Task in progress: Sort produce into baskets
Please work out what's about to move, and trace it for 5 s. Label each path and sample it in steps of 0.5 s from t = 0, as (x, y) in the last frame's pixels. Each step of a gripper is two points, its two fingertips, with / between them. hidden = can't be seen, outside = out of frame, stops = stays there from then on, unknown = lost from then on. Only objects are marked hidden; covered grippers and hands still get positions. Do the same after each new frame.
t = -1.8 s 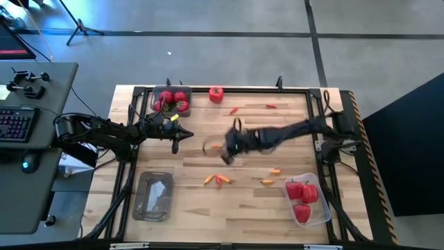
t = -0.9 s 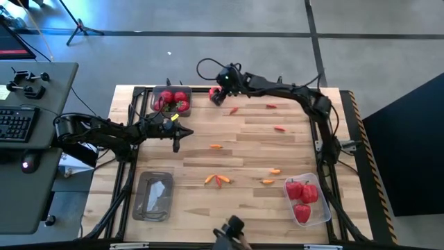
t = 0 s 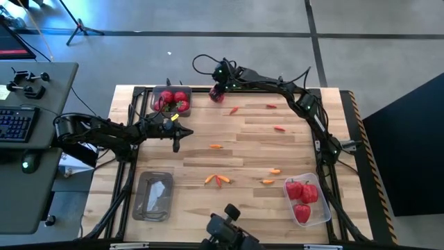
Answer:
red bell pepper: (216, 95) (214, 106) (232, 147) (243, 167) hidden hidden hidden (317, 211) stops
robot's right gripper: (215, 90)/(216, 89) (213, 97)/(213, 97) (228, 138)/(228, 137) (249, 172)/(249, 172) (288, 200)/(288, 199) (314, 194)/(314, 194) (318, 194)/(320, 193) (309, 201)/(318, 195) (315, 207)/(315, 207) (316, 207)/(316, 207) (303, 198)/(303, 198)

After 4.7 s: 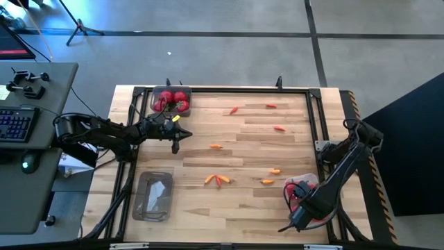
orange chili pepper: (216, 147) (216, 147) (216, 147) (216, 147) (216, 147) (215, 146) (198, 157) (172, 176) (161, 187) (159, 191) (157, 196)
robot's left gripper: (193, 135)/(193, 135) (194, 136)/(194, 136) (200, 139)/(200, 140) (206, 140)/(205, 146) (212, 144)/(211, 150) (214, 146)/(214, 147) (202, 153)/(202, 153) (166, 178)/(166, 178) (156, 188)/(156, 188) (157, 190)/(157, 191) (156, 189)/(154, 195)
robot's right gripper: (317, 206)/(317, 206) (278, 184)/(278, 184) (236, 154)/(236, 154) (231, 138)/(231, 138) (231, 136)/(231, 136) (231, 136)/(231, 136) (231, 137)/(231, 137) (230, 142)/(230, 142) (230, 155)/(230, 155) (220, 170)/(220, 170) (214, 187)/(218, 181)

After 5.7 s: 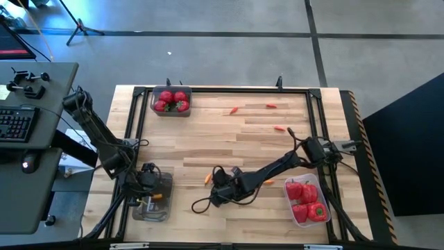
orange chili pepper: hidden hidden hidden (201, 181) (194, 181) (186, 181) (178, 182) (167, 183) (156, 184) (154, 185) (153, 186)
robot's left gripper: (155, 191)/(152, 196) (154, 191)/(152, 197) (157, 190)/(155, 195) (175, 172)/(172, 180) (182, 173)/(179, 181) (179, 180)/(179, 181) (170, 186)/(170, 186) (152, 187)/(152, 187) (152, 182)/(151, 184) (151, 182)/(149, 188) (151, 182)/(149, 188)
robot's right gripper: (217, 186)/(219, 183) (228, 184)/(231, 179) (224, 184)/(225, 183) (199, 182)/(199, 182) (188, 182)/(188, 182) (188, 181)/(188, 181) (190, 182)/(192, 175) (207, 178)/(212, 171) (210, 180)/(215, 174) (211, 178)/(215, 172) (211, 177)/(214, 171)

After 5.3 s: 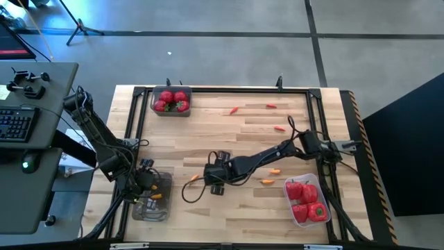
red chili pepper: (200, 178) (197, 179) (194, 180) (191, 181) (189, 182) (188, 183) (187, 184) (187, 185) (179, 188) (158, 192) (148, 193)
robot's left gripper: (152, 184)/(150, 190) (152, 189)/(149, 194) (166, 181)/(164, 187) (182, 179)/(180, 187) (185, 179)/(183, 186) (184, 180)/(182, 187) (186, 182)/(184, 188) (188, 184)/(187, 187) (183, 189)/(182, 189) (154, 189)/(153, 189) (153, 187)/(152, 190)
robot's right gripper: (212, 177)/(214, 168) (214, 178)/(214, 174) (197, 183)/(197, 183) (192, 183)/(192, 183) (192, 185)/(192, 185) (192, 186)/(192, 186) (192, 187)/(192, 187) (192, 187)/(192, 187) (192, 190)/(194, 183) (200, 185)/(202, 177) (209, 176)/(211, 169)

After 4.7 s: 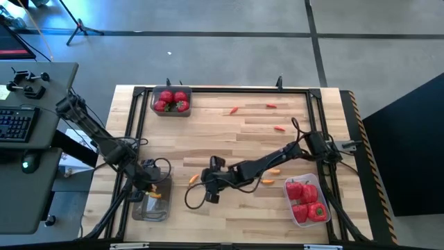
robot's left gripper: (151, 191)/(151, 191) (153, 184)/(151, 191) (158, 181)/(158, 183) (179, 163)/(179, 163) (198, 148)/(198, 148) (207, 140)/(207, 140) (207, 134)/(207, 134) stops
robot's right gripper: (202, 183)/(204, 175) (215, 169)/(217, 162) (222, 148)/(224, 141) (237, 138)/(239, 134) (263, 114)/(266, 111) (270, 110)/(274, 104) (267, 107)/(271, 101) (267, 109)/(269, 105) (269, 110)/(269, 108) stops

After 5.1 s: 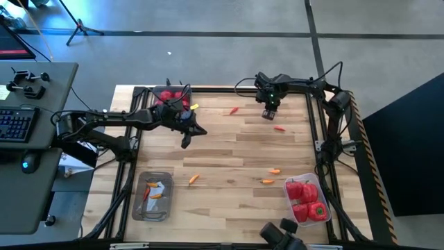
red chili pepper: hidden hidden (216, 123) (213, 125) (212, 126) (201, 137) (173, 165) (156, 184) (154, 189) stops
robot's left gripper: (207, 133)/(207, 133) (209, 130)/(209, 130) (211, 126)/(211, 129) (214, 125)/(214, 130) (214, 127)/(214, 127) (207, 136)/(207, 136) (166, 169)/(166, 169) (149, 184)/(149, 185) (152, 183)/(149, 191) (180, 170)/(178, 174) (198, 163)/(198, 163)
robot's right gripper: (270, 110)/(270, 110) (236, 111)/(236, 111) (215, 123)/(215, 123) (213, 124)/(213, 124) (212, 125)/(212, 123) (217, 127)/(218, 119) (223, 133)/(225, 125) (225, 135)/(227, 127) (231, 144)/(234, 135) (259, 160)/(262, 150) (271, 173)/(273, 164)

